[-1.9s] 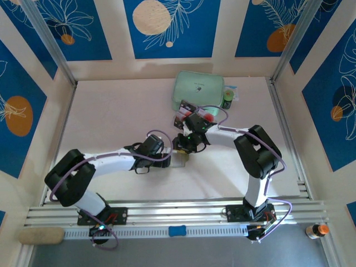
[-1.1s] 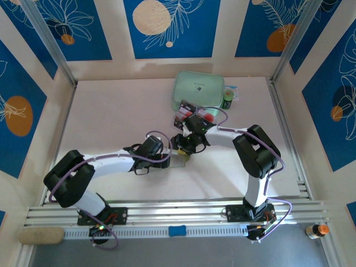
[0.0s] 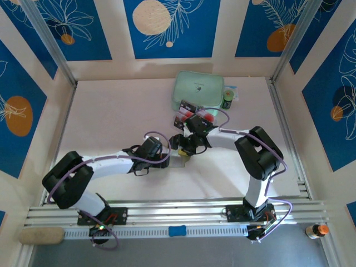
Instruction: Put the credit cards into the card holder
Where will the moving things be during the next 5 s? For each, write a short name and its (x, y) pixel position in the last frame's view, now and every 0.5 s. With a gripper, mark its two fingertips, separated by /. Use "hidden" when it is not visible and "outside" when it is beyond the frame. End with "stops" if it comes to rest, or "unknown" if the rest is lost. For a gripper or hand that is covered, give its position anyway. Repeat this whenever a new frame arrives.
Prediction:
robot's left gripper: (149, 158)/(165, 160) (148, 159)/(164, 160) (147, 160)/(163, 160) (147, 160)/(163, 160) (147, 160)/(163, 160) (146, 156)/(162, 156) (138, 154)/(155, 154) (134, 157)/(152, 157) (135, 160)/(153, 160) stops
robot's right gripper: (170, 148)/(179, 152) (172, 146)/(181, 151) (171, 145)/(179, 151) (171, 147)/(179, 153) (169, 146)/(176, 153) (165, 143)/(173, 149) (156, 139)/(164, 145) (150, 142)/(158, 147) (150, 142)/(158, 147) (152, 136)/(160, 142) (171, 113)/(181, 114)

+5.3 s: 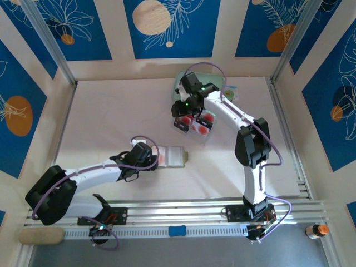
black credit card: (181, 125) (181, 125) (181, 125) (180, 125) (174, 123) (169, 131) (166, 140) (162, 149) (165, 150) (170, 149) (171, 149)
robot's right gripper: (175, 115)/(183, 114) (179, 121)/(184, 118) (181, 122)/(184, 120) (182, 123)/(183, 122) (179, 123)/(179, 123) (173, 124)/(173, 124) (167, 145)/(167, 145) (164, 148)/(164, 148) (166, 148)/(166, 148) (177, 149)/(177, 149) (175, 145)/(175, 145)

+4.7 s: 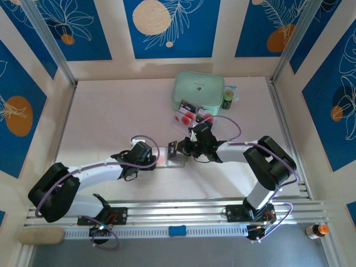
black credit card: (172, 150) (170, 149) (169, 151) (168, 152) (168, 153) (169, 155) (169, 156) (166, 157) (162, 157) stops
robot's right gripper: (177, 148)/(177, 148) (174, 147)/(174, 147) (174, 149)/(174, 149) (173, 150)/(173, 150) (174, 152)/(174, 152) (174, 154)/(174, 154) (174, 156)/(174, 156) (173, 156)/(173, 156) (166, 154)/(169, 156) (169, 153)/(172, 153) (168, 154)/(168, 154)

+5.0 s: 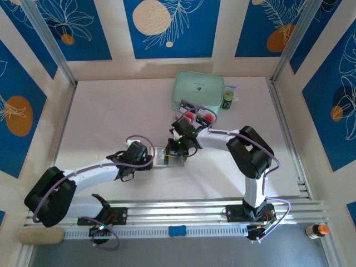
black credit card: (162, 157) (161, 157) (159, 157) (158, 157) (156, 158) stops
robot's left gripper: (129, 161)/(147, 160) (129, 161)/(147, 161) (128, 161)/(146, 161) (127, 162)/(146, 161) (127, 161)/(145, 160) (126, 157)/(144, 154) (129, 156)/(147, 152) (138, 149)/(156, 146) (145, 156)/(163, 155) stops
robot's right gripper: (168, 154)/(168, 154) (162, 155)/(162, 155) (163, 152)/(163, 152) (166, 156)/(166, 156) (163, 156)/(163, 156) (161, 157)/(161, 157) (161, 156)/(161, 156) (170, 144)/(170, 144) (173, 148)/(173, 148) (172, 149)/(172, 149) (168, 151)/(168, 151)

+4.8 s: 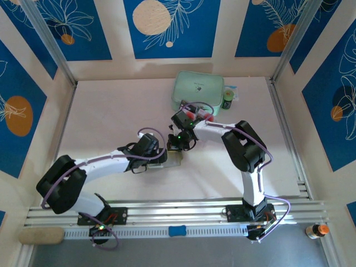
robot's left gripper: (145, 155)/(163, 154) (146, 156)/(163, 155) (145, 158)/(161, 157) (145, 158)/(161, 157) (145, 158)/(160, 157) (142, 155)/(159, 153) (132, 153)/(150, 151) (128, 154)/(146, 152) (131, 156)/(148, 153) (134, 159)/(151, 157) (134, 159)/(152, 157)
robot's right gripper: (170, 151)/(170, 151) (168, 151)/(168, 151) (168, 149)/(171, 149) (168, 148)/(173, 149) (166, 148)/(170, 150) (162, 149)/(169, 151) (153, 148)/(161, 150) (147, 152)/(155, 155) (148, 150)/(157, 153) (153, 144)/(161, 147) (175, 146)/(184, 147)

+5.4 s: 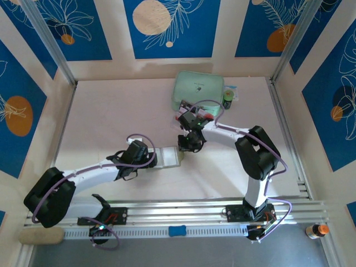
olive card holder with clear sleeves: (164, 158) (169, 157) stops
robot's left gripper: (135, 159)/(152, 157) (137, 159)/(155, 157) (138, 159)/(156, 157) (139, 156)/(157, 155) (139, 156)/(157, 154) (139, 156)/(157, 154) (139, 156)/(157, 154) (139, 155)/(157, 154) (139, 155)/(157, 154) (139, 155)/(157, 154) (142, 149)/(160, 149)
robot's right gripper: (183, 149)/(185, 149) (192, 154)/(192, 154) (195, 144)/(202, 144) (202, 118)/(208, 118) (200, 123)/(205, 121) (201, 124)/(205, 122) (201, 124)/(203, 123) (200, 126)/(203, 124) (200, 126)/(200, 126) (197, 124)/(197, 124) (190, 125)/(190, 125)

